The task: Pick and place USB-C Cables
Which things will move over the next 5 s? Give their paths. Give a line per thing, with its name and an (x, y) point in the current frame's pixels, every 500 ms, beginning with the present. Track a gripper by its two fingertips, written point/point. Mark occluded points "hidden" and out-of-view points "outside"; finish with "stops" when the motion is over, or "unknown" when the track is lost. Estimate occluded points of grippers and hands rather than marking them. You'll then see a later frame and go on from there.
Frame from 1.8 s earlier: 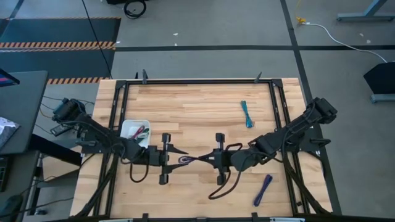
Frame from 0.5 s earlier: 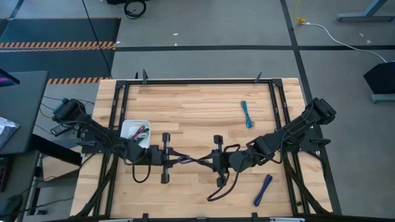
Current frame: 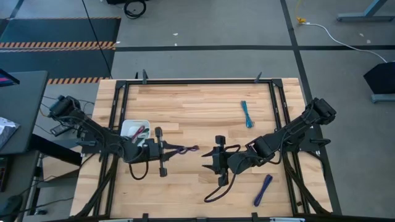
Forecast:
purple bundled cable: (183, 149) (164, 138) (149, 137) (135, 136) (133, 139) (132, 142) stops
robot's left gripper: (184, 148)/(184, 149) (171, 135)/(172, 136) (154, 128)/(155, 129) (136, 131)/(137, 132) (133, 137)/(134, 137) (134, 134)/(138, 137) (141, 128)/(145, 133) (164, 129)/(165, 136) (172, 148)/(172, 156) (182, 157)/(182, 165) (182, 158)/(181, 166)
robot's right gripper: (203, 166)/(202, 157) (203, 166)/(202, 157) (203, 166)/(202, 157) (203, 166)/(202, 157) (203, 166)/(202, 157) (203, 166)/(202, 157) (208, 142)/(211, 134) (218, 123)/(222, 117) (226, 113)/(231, 108) (242, 115)/(247, 111) (246, 119)/(251, 115)

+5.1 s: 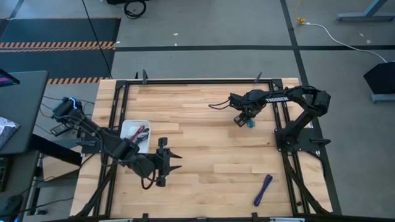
teal bundled cable: (248, 115) (246, 113) (223, 111) (213, 130) (201, 146) (198, 150) (196, 154) (196, 154) hidden hidden hidden
robot's left gripper: (182, 158)/(181, 166) (182, 158)/(181, 166) (182, 149)/(183, 157) (181, 142)/(183, 149) (182, 140)/(184, 147) (189, 144)/(192, 154) (194, 148)/(197, 161) (196, 148)/(198, 156) (195, 152)/(195, 154) (183, 146)/(183, 147) (151, 137)/(152, 138)
robot's right gripper: (246, 118)/(250, 115) (247, 116)/(248, 116) (226, 115)/(226, 115) (215, 132)/(215, 132) (204, 147)/(204, 146) (198, 153)/(198, 152) (199, 154)/(199, 154) (199, 154)/(199, 154) (199, 155)/(198, 153) (200, 157)/(199, 152) (204, 162)/(203, 155)

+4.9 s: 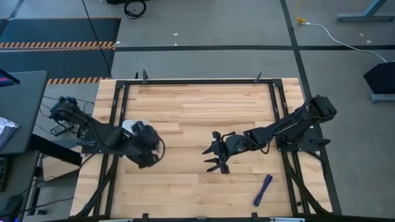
indigo bundled cable: (263, 190) (263, 190) (263, 190) (263, 190) (263, 190) (263, 190) (263, 190) (263, 190) (260, 187) (247, 185) (225, 177)
robot's left gripper: (159, 140)/(159, 142) (139, 135)/(140, 136) (135, 138)/(136, 139) (133, 138)/(136, 141) (139, 133)/(143, 139) (168, 142)/(170, 151) (174, 151)/(174, 161) (174, 152)/(175, 161) (175, 153)/(175, 162) stops
robot's right gripper: (204, 161)/(203, 154) (207, 167)/(205, 160) (211, 173)/(210, 166) (213, 177)/(212, 170) (223, 178)/(221, 171) (244, 197)/(241, 190) (264, 193)/(261, 186) (267, 193)/(264, 187) (267, 192)/(264, 186) (254, 191)/(254, 189) (219, 175)/(219, 175)

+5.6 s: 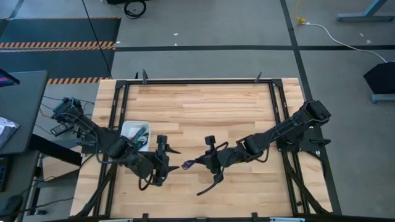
indigo bundled cable: (196, 162) (194, 159) (189, 158) (184, 158) (181, 158) hidden (135, 144) stops
robot's left gripper: (180, 154)/(179, 167) (191, 153)/(189, 170) (189, 158)/(189, 164) (187, 160)/(187, 161) (172, 148)/(172, 149) (143, 133)/(144, 134) (133, 140)/(134, 141) (135, 145)/(136, 146) (135, 136)/(139, 142) (147, 136)/(152, 142) (146, 136)/(150, 140)
robot's right gripper: (196, 161)/(196, 161) (194, 158)/(194, 158) (194, 159)/(194, 157) (197, 162)/(196, 158) (206, 164)/(205, 154) (208, 168)/(206, 158) (209, 170)/(207, 160) (208, 170)/(207, 160) (208, 170)/(206, 160) (206, 170)/(205, 161) (205, 172)/(204, 162)

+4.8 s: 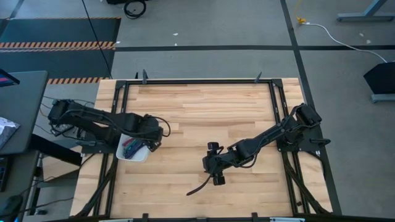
teal bundled cable: (134, 142) (134, 142) (134, 142) (134, 142) hidden (175, 137) (190, 137) (199, 137) stops
white plastic bin: (134, 142) (134, 142) (134, 142) (139, 139) (154, 135) (169, 137) (186, 137) (195, 136) stops
robot's left gripper: (147, 133)/(151, 138) (145, 140)/(149, 144) (146, 143)/(150, 147) (151, 145)/(153, 147) (162, 146)/(162, 146) (173, 150)/(173, 151) (188, 151)/(188, 152) (197, 149)/(197, 149) stops
robot's right gripper: (205, 172)/(203, 162) (205, 172)/(204, 162) (205, 172)/(204, 162) (206, 172)/(205, 162) (222, 169)/(221, 161) (234, 171)/(234, 162) (239, 177)/(239, 168) (242, 180)/(242, 172) stops

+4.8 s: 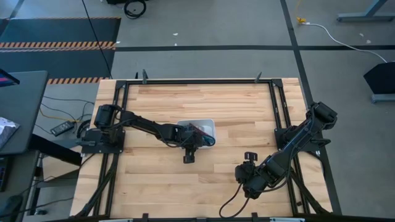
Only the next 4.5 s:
robot's left gripper: (196, 147)/(196, 148) (197, 145)/(197, 148) (196, 148)/(196, 149) (197, 145)/(197, 146) (198, 145)/(198, 146) (198, 145)/(198, 146) (199, 146)/(199, 147) (199, 145)/(199, 148) (199, 140)/(200, 144) (186, 134)/(186, 136)
robot's right gripper: (241, 181)/(241, 172) (241, 181)/(241, 172) (241, 181)/(241, 172) (241, 181)/(241, 172) (240, 181)/(240, 172) (240, 181)/(240, 172) (240, 181)/(240, 172) (240, 181)/(240, 172) (239, 181)/(240, 172) (227, 161)/(228, 153)

